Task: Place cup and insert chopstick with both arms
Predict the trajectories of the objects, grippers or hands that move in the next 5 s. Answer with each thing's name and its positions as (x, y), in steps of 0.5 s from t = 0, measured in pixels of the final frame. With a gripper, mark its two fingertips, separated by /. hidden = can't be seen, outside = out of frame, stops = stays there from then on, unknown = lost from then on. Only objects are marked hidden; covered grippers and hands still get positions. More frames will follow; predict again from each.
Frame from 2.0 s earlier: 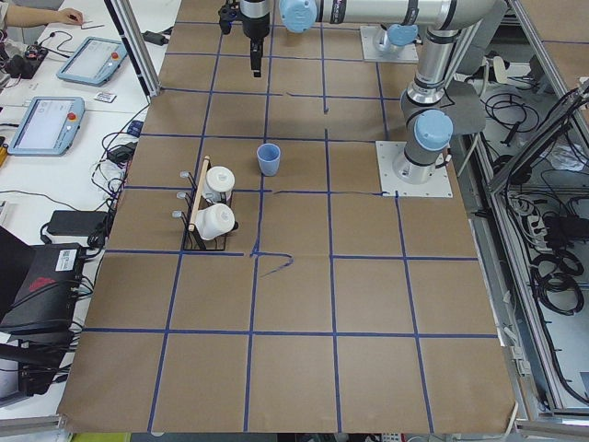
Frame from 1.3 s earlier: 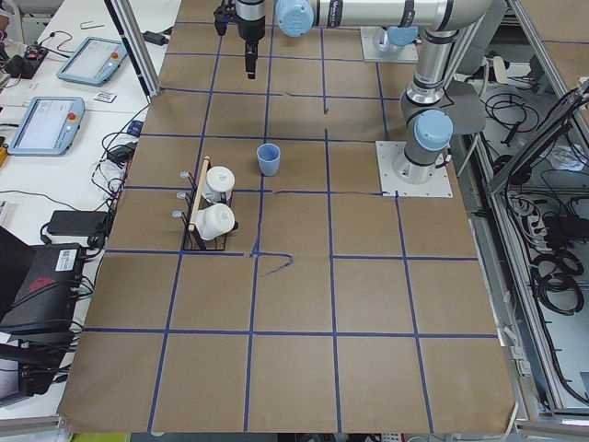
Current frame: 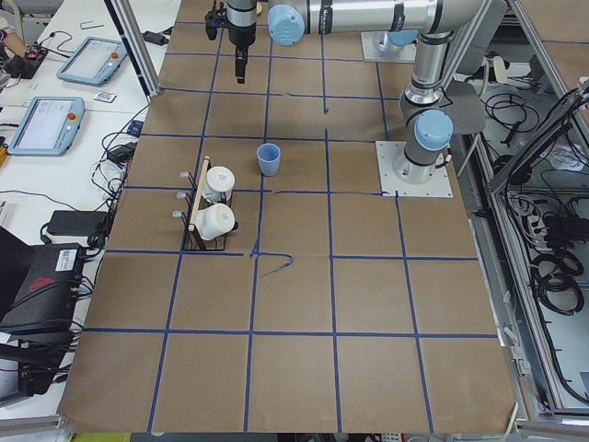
blue cup: (269, 159) (269, 159) (269, 159) (269, 159) (269, 159) (269, 159) (268, 160) (266, 157) (261, 122) (257, 89) (254, 87)
robot's left gripper: (242, 84)/(244, 65) (237, 86)/(240, 67) (229, 92)/(232, 72) (237, 110)/(242, 91) (252, 140)/(258, 122) (264, 155)/(270, 138) (266, 157)/(269, 145) (267, 150)/(267, 149) (260, 117)/(260, 117) (254, 81)/(254, 81) (250, 73)/(249, 72)

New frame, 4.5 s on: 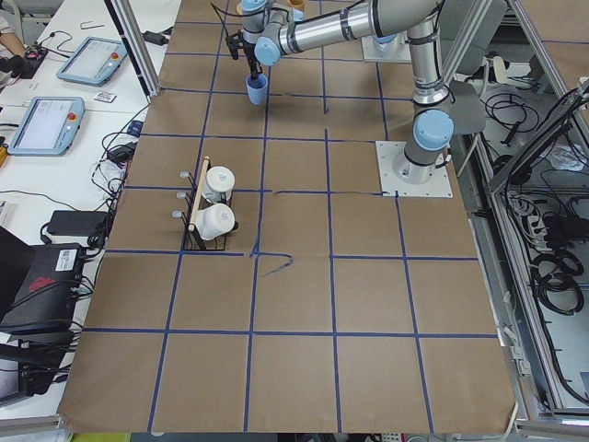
robot's left gripper: (254, 83)/(254, 82) (250, 73)/(249, 72) (250, 76)/(246, 68) (238, 78)/(235, 61) (246, 90)/(246, 71) (265, 96)/(264, 77) (265, 97)/(265, 79) (263, 103)/(263, 84) (268, 96)/(268, 77) (269, 99)/(269, 81) (270, 93)/(271, 75)

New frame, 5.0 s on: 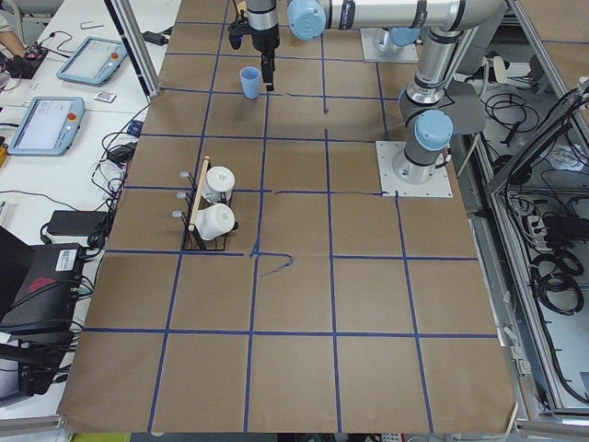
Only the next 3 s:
pink chopstick: hidden (233, 35) (236, 40) (241, 47) (243, 54) (241, 61) (240, 68)
robot's left gripper: (271, 92)/(271, 75) (274, 88)/(276, 71) (277, 75)/(281, 60) stops
robot's right gripper: outside (234, 10)/(233, 9) (232, 27)/(232, 26) (239, 32)/(238, 31) (242, 36)/(241, 34) (244, 35)/(240, 25) (255, 10)/outside

